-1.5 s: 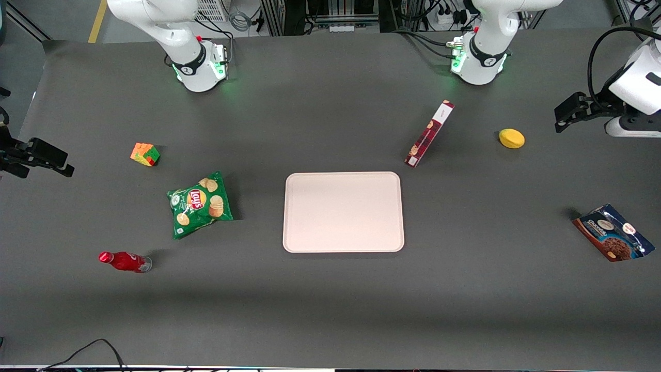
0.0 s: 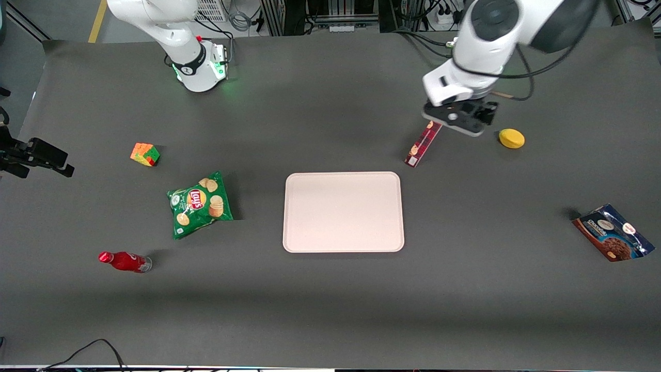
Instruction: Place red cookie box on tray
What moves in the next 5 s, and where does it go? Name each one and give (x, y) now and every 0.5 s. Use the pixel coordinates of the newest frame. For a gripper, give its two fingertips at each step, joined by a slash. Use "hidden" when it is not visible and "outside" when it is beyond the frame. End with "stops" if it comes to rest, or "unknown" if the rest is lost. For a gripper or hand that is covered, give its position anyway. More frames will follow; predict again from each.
red cookie box: (430, 133) (430, 133) (430, 133) (430, 133) (430, 133) (432, 135) (435, 138) (438, 140) (423, 163) (408, 188) (393, 212)
right gripper: (439, 118)/(464, 127) (427, 126)/(447, 134) (422, 131)/(439, 139) (421, 132)/(438, 140) (423, 132)/(435, 139) (426, 135)/(440, 142) (429, 138)/(445, 145) (432, 141)/(451, 149) (417, 166)/(435, 171) (401, 193)/(418, 195) (385, 219)/(401, 219)

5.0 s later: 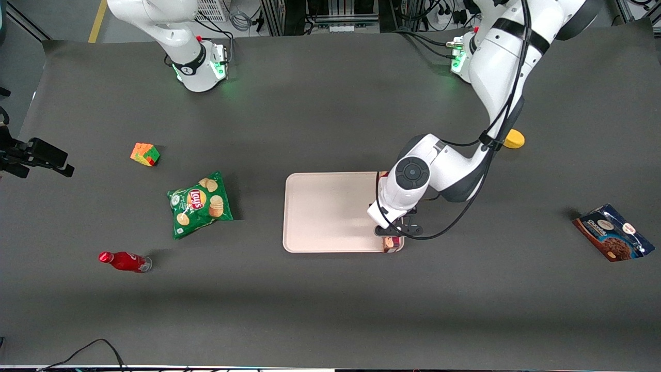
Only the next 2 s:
right gripper: (385, 219)/(401, 219) (384, 218)/(399, 218) (384, 217)/(399, 217) (388, 218)/(406, 218) (393, 219)/(416, 220)

